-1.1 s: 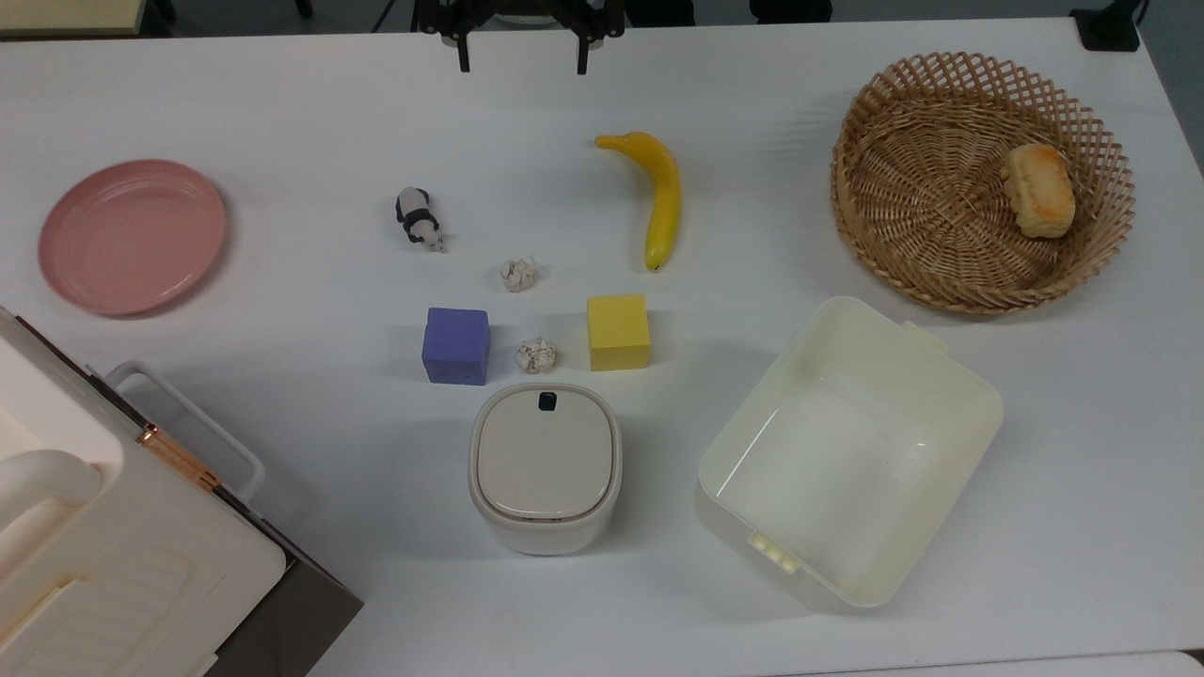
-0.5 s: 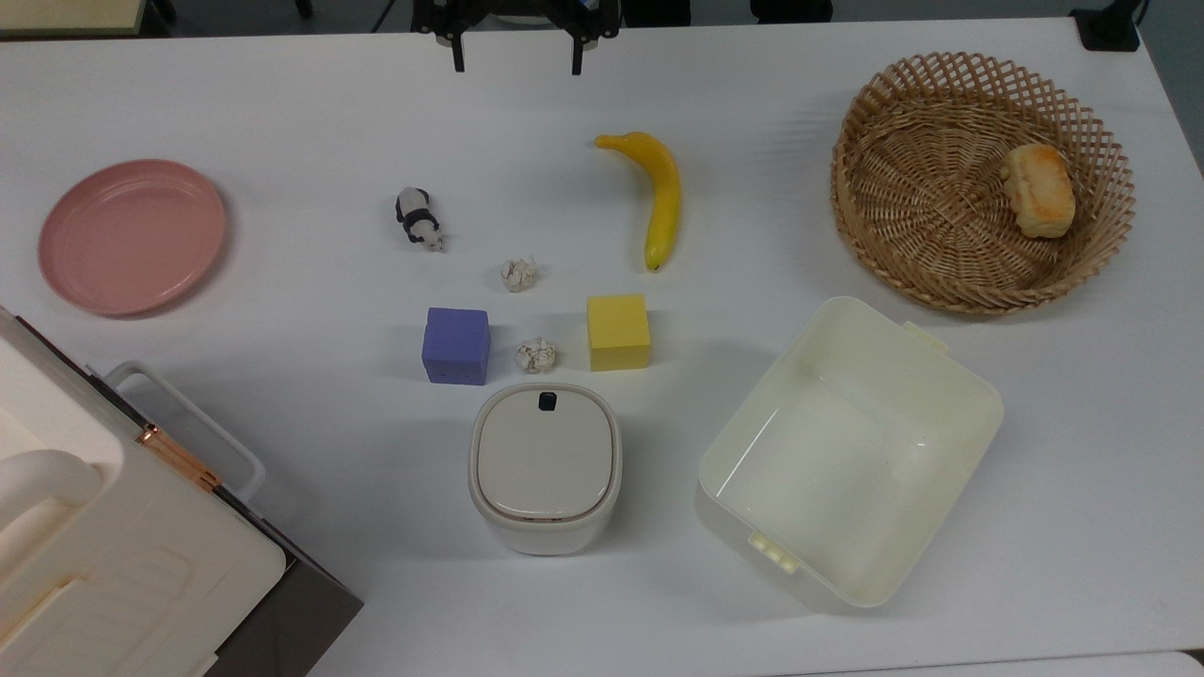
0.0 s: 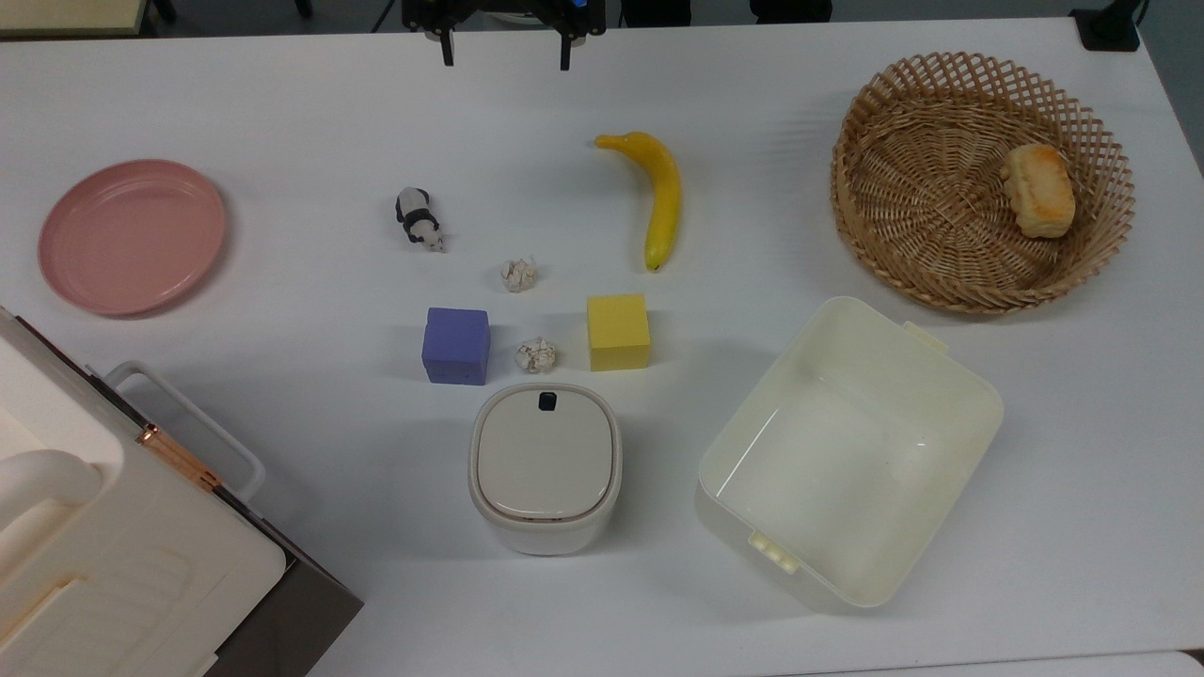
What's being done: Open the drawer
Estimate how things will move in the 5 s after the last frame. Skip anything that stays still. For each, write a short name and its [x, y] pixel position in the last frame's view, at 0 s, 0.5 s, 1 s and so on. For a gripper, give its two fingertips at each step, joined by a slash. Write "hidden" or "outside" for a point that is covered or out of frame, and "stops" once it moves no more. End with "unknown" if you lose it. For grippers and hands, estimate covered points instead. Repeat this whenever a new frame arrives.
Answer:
gripper: [456, 60]/[560, 64] [439, 59]/[543, 65] [436, 74]/[539, 79] [438, 111]/[540, 103] [417, 187]/[517, 161] [338, 281]/[436, 252] [268, 347]/[367, 318] [237, 384]/[331, 355] [199, 416]/[288, 388] [159, 412]/[244, 386] [175, 424]/[244, 398]

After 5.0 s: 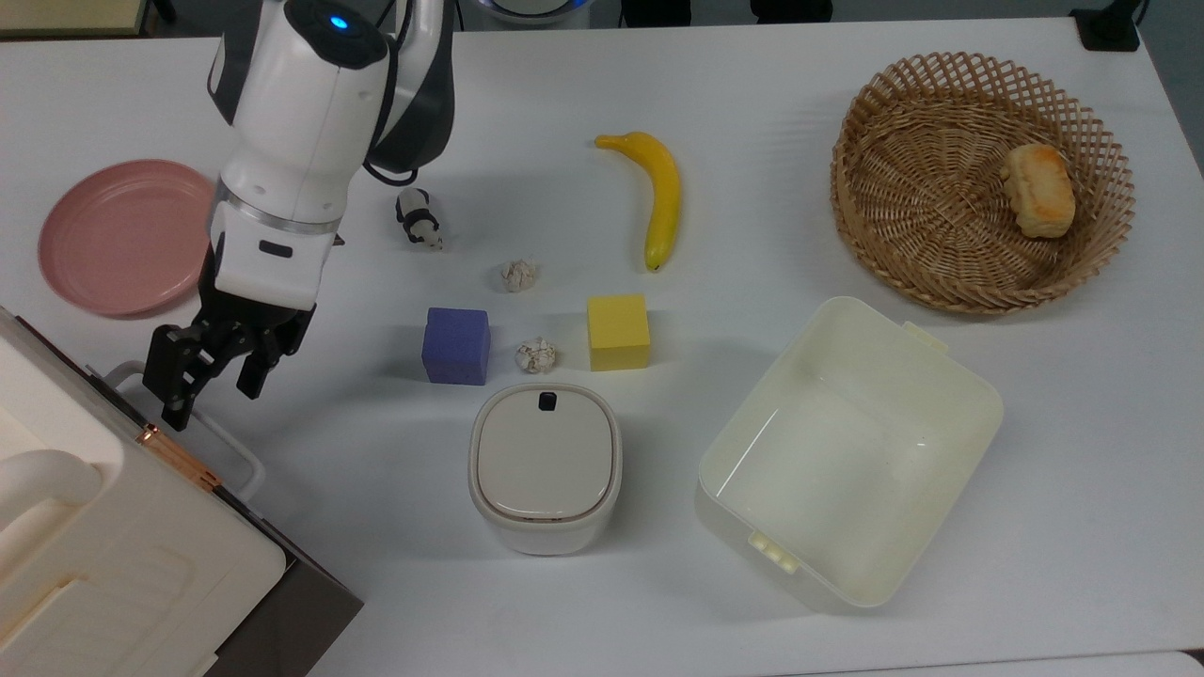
wooden drawer with white handle: [103, 493] [103, 493] [104, 492] [107, 491] [109, 489] [111, 487] [140, 463] [185, 426] [199, 416] stops
gripper: [174, 423]/[244, 397] [179, 426]/[240, 402] [188, 426]/[231, 409] [193, 429]/[219, 419] [197, 428]/[212, 422] [197, 427]/[213, 421] [228, 400]/[243, 394] [274, 359]/[288, 354] [290, 347]/[303, 342] [274, 344]/[342, 324] [327, 311]/[412, 297]

